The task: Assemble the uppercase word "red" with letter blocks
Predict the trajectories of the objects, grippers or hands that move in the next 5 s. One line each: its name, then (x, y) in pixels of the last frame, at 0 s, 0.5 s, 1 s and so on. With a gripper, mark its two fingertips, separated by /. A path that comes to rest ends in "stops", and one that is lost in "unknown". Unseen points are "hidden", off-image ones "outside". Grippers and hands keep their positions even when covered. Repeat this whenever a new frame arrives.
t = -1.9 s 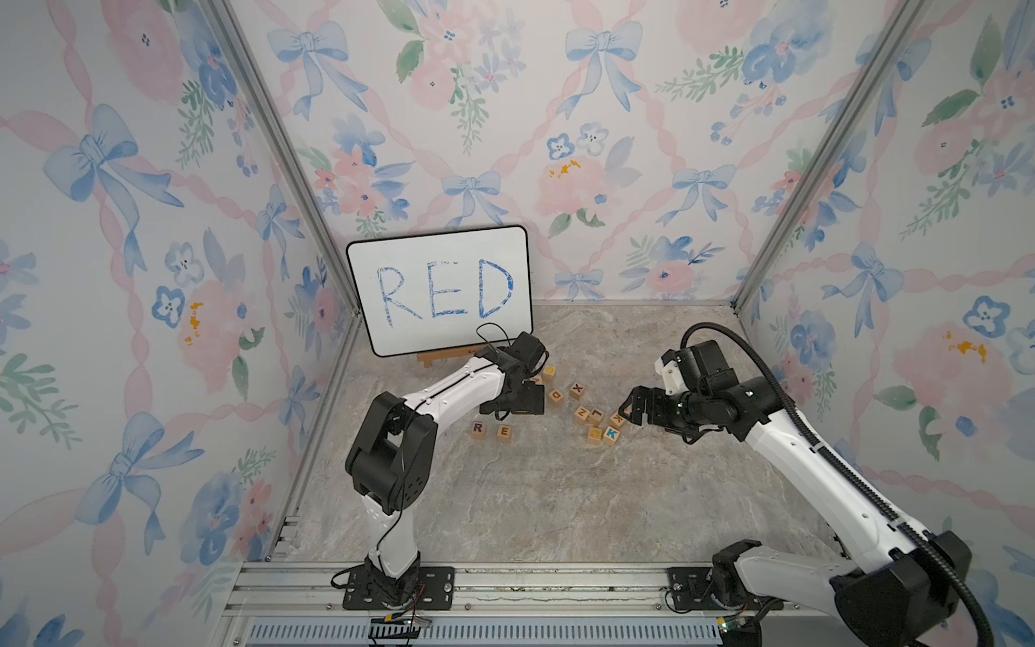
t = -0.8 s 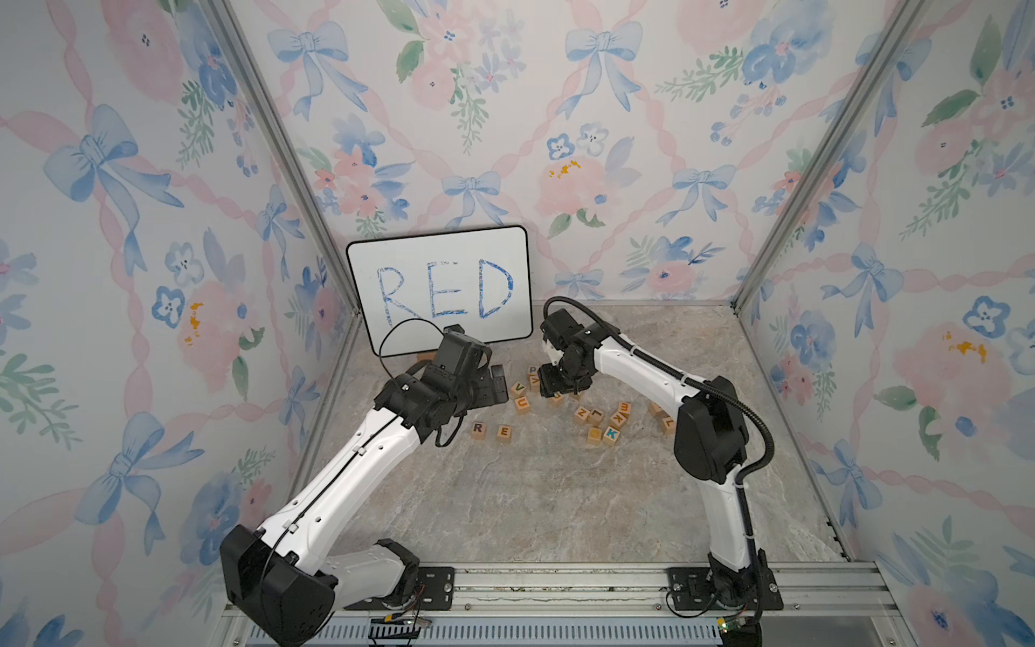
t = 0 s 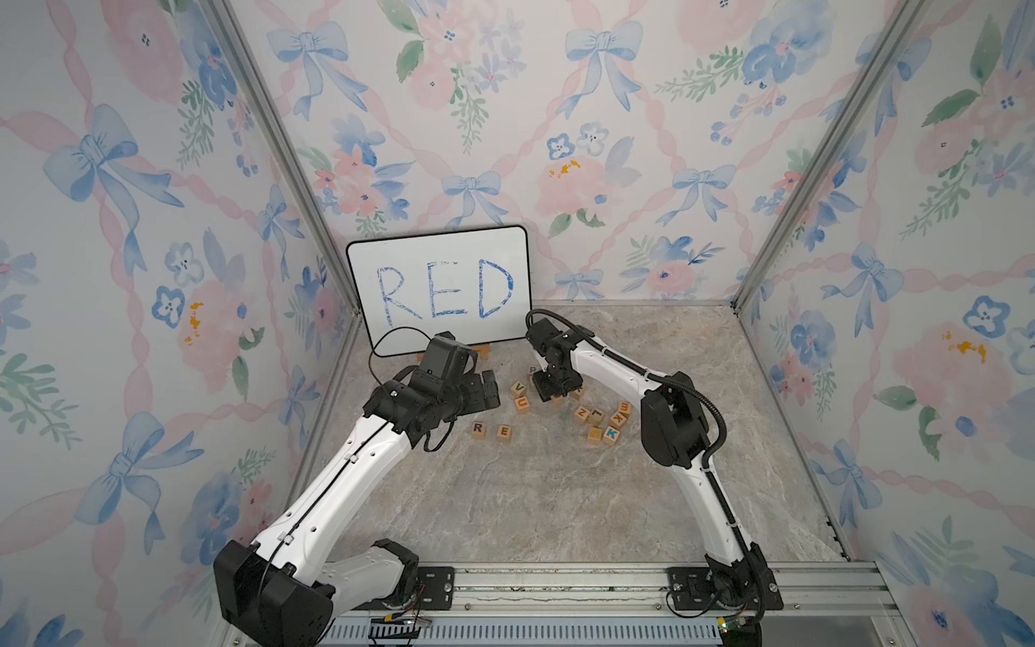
wooden letter D block: (556, 396) (556, 396) hidden hidden hidden (543, 461) (543, 461) (543, 461) (543, 461) hidden hidden
robot's left gripper: (454, 398)/(497, 388) (456, 400)/(498, 390) (454, 399)/(496, 389) (448, 389)/(490, 378) (448, 381)/(489, 369) (450, 383)/(490, 370) (480, 394)/(520, 392) (518, 412)/(556, 425) (534, 446)/(559, 464) (538, 462)/(557, 480) (544, 461)/(552, 467)
robot's right gripper: (543, 394)/(562, 386) (548, 392)/(557, 389) (550, 410)/(559, 406) (546, 451)/(553, 444) (540, 458)/(547, 449) (530, 464)/(551, 437) (548, 439)/(579, 418) (593, 454)/(628, 445) (618, 466)/(655, 461) stops

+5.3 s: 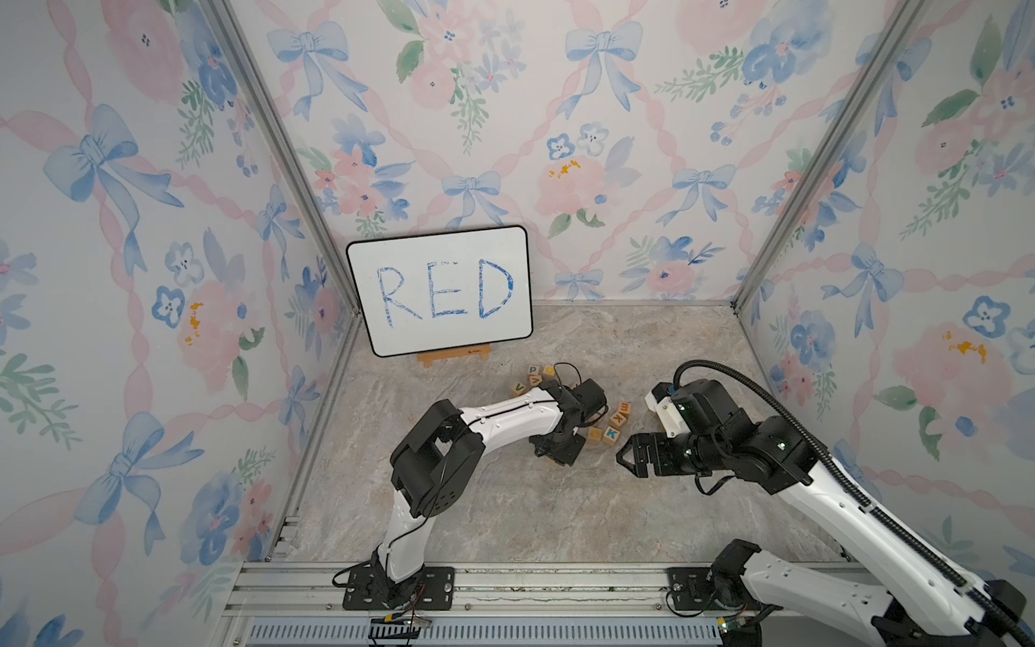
robot's left gripper: (552, 454)/(561, 459) (549, 452)/(560, 450) (548, 436)/(556, 428) (548, 441)/(556, 432) (538, 445)/(566, 420) (532, 430)/(571, 420) (536, 420)/(572, 437) (545, 423)/(567, 441) (546, 429)/(564, 444) (550, 435)/(559, 442) (545, 437)/(556, 441)
robot's right gripper: (617, 457)/(654, 455) (611, 454)/(647, 452) (616, 450)/(652, 450) (622, 449)/(658, 448) (626, 450)/(662, 450) (628, 451)/(664, 451) (629, 445)/(666, 447) stops

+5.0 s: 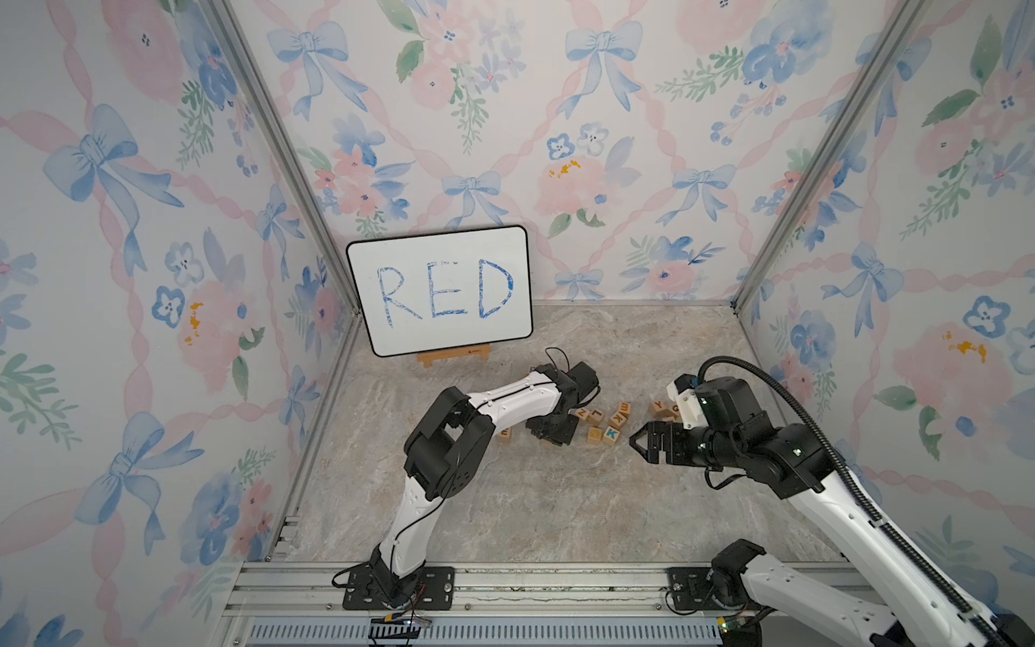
robot's left gripper: (545, 437)/(556, 441) (543, 440)/(555, 440) (540, 439)/(556, 438) (541, 436)/(553, 436) (533, 432)/(554, 430) (521, 421)/(558, 419) (497, 423)/(522, 422) (495, 431)/(516, 432) (504, 432)/(515, 433) (515, 430)/(526, 431) (511, 431)/(533, 432)

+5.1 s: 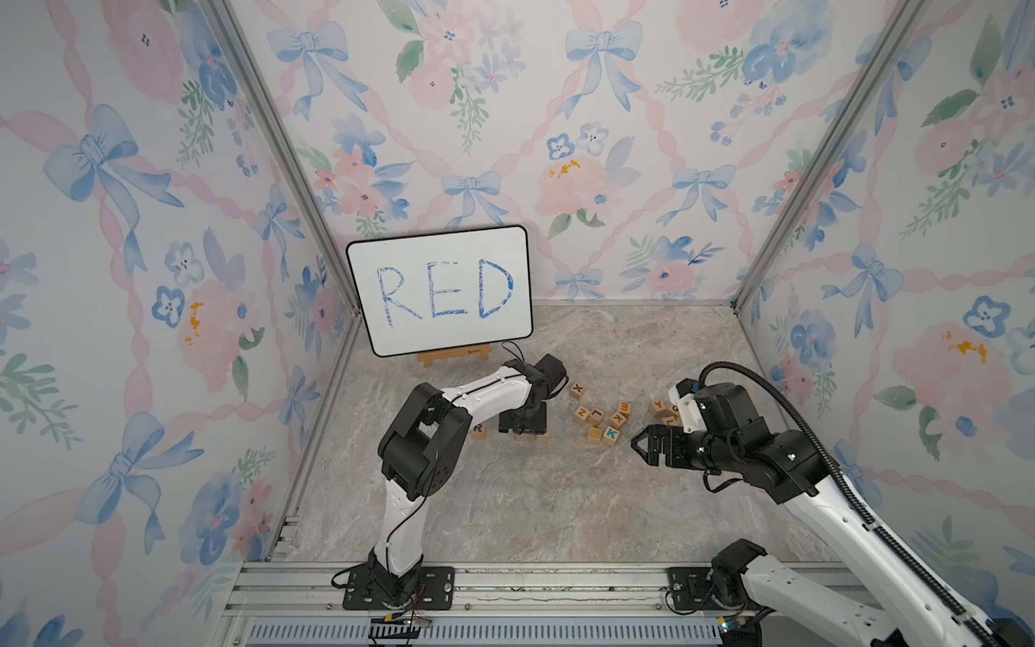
wooden letter R block: (477, 429) (477, 429) (477, 429) (477, 429) hidden hidden hidden (498, 430) stops
robot's left gripper: (509, 429)/(532, 430) (469, 414)/(504, 413) (466, 430)/(493, 431) (470, 431)/(491, 432) (476, 432)/(487, 433) (494, 432)/(505, 433) (491, 431)/(511, 432) (490, 416)/(509, 417) (468, 383)/(509, 382) (408, 398)/(448, 387) (390, 399)/(430, 388)
robot's right gripper: (632, 443)/(669, 446) (631, 443)/(668, 446) (630, 443)/(667, 447) (630, 443)/(667, 447) (630, 443)/(667, 447) (630, 443)/(667, 446) (630, 443)/(667, 446) (629, 443)/(666, 447) (623, 426)/(660, 424) (665, 395)/(704, 399) (669, 385)/(706, 388)

